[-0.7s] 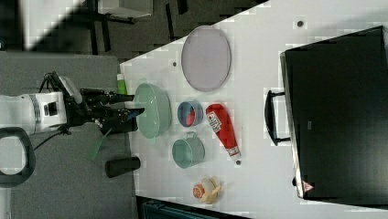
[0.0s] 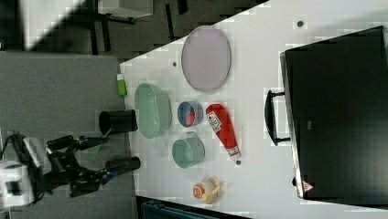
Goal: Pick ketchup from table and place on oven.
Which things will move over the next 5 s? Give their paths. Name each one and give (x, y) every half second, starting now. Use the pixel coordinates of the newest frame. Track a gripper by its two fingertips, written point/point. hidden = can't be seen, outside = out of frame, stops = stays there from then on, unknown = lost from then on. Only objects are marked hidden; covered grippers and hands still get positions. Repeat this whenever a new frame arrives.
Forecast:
red plush ketchup bottle: (222, 129) (222, 129) (222, 129) (221, 128) (220, 128) (194, 125) (155, 120) (149, 109) (185, 91) (238, 92) (298, 102)
black robot gripper: (116, 173)/(108, 140) (182, 155)/(171, 146) (208, 145)/(196, 144) (218, 139)/(207, 138) (228, 133)/(218, 133) (206, 129)/(196, 128) (169, 124)/(158, 124) (165, 117)/(151, 117) (202, 105)/(185, 108) (249, 109)/(231, 111) (303, 120)/(283, 120)

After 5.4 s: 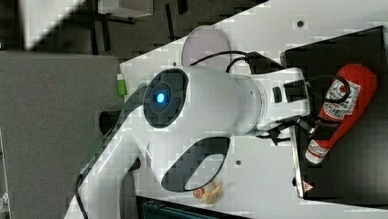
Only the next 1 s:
black robot gripper: (341, 128)/(321, 126) (259, 113)/(240, 106) (178, 99)/(159, 85)

